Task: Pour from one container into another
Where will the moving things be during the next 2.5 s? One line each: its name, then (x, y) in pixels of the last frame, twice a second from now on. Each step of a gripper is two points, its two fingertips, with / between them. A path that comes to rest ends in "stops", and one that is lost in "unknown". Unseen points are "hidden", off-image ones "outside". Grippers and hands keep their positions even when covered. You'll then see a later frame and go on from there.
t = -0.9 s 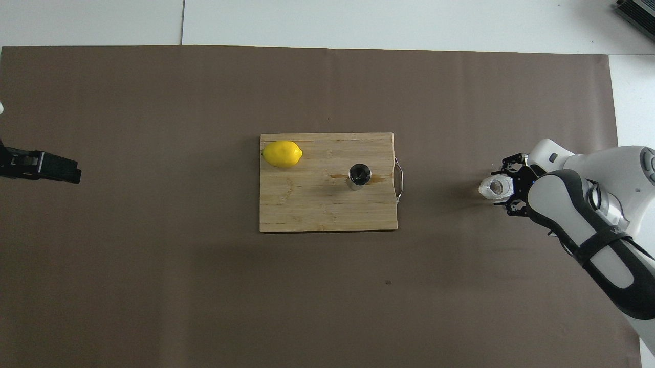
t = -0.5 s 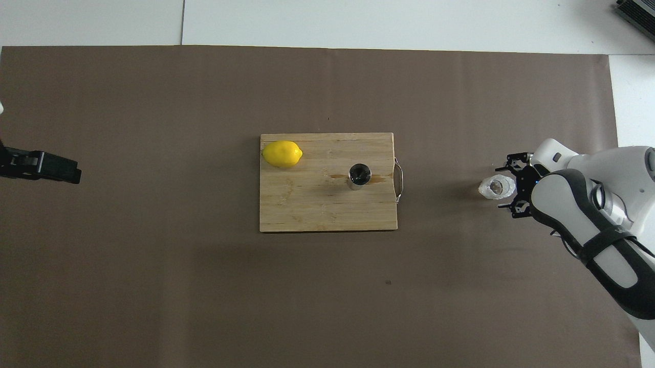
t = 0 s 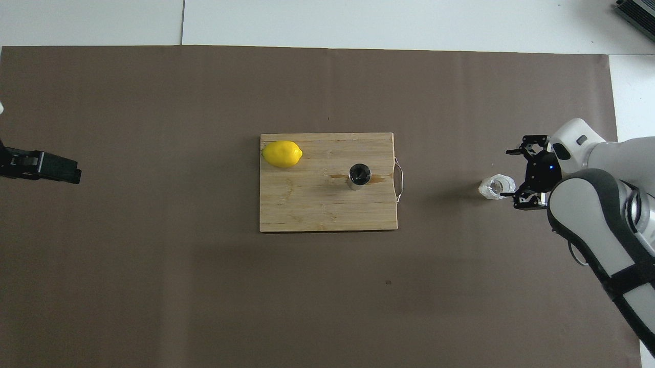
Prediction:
robot's right gripper: (509, 153)/(504, 192) (528, 154)/(509, 190) (548, 159)/(511, 179) (595, 165)/(545, 168) (641, 158)/(583, 155) (636, 169)/(578, 162)

